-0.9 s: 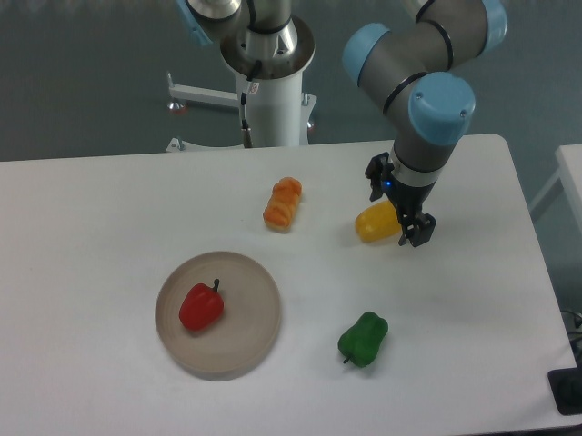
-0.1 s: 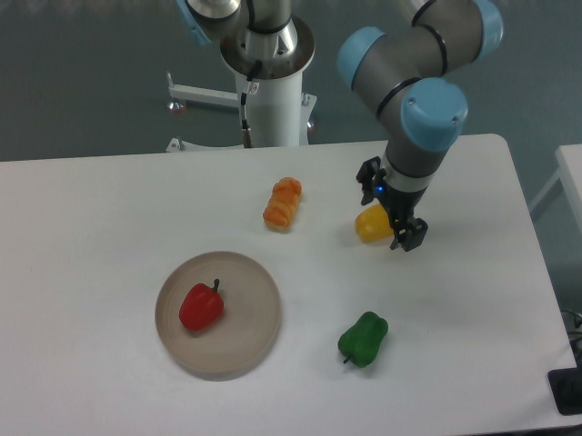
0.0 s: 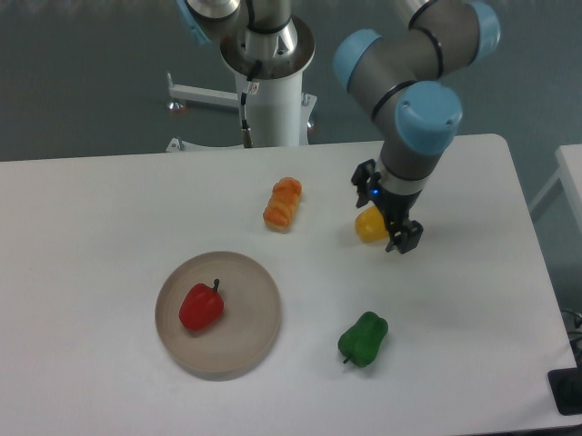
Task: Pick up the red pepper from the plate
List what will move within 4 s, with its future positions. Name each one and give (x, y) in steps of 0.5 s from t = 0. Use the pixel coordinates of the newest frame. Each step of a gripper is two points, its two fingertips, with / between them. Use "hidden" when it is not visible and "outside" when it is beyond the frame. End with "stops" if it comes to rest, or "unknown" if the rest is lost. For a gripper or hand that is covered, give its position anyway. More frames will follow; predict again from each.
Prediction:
red pepper: (201, 307) (201, 307) (201, 307) (201, 307) (200, 308) (207, 304) (253, 276) (331, 236) (370, 220)
gripper: (387, 242)/(359, 201) (293, 262)/(257, 227) (242, 293)/(207, 260) (218, 309)/(185, 275) (215, 321)/(183, 287) (210, 312)/(199, 301) (258, 279)/(246, 271) (350, 227)/(339, 216) (389, 216)/(380, 206)

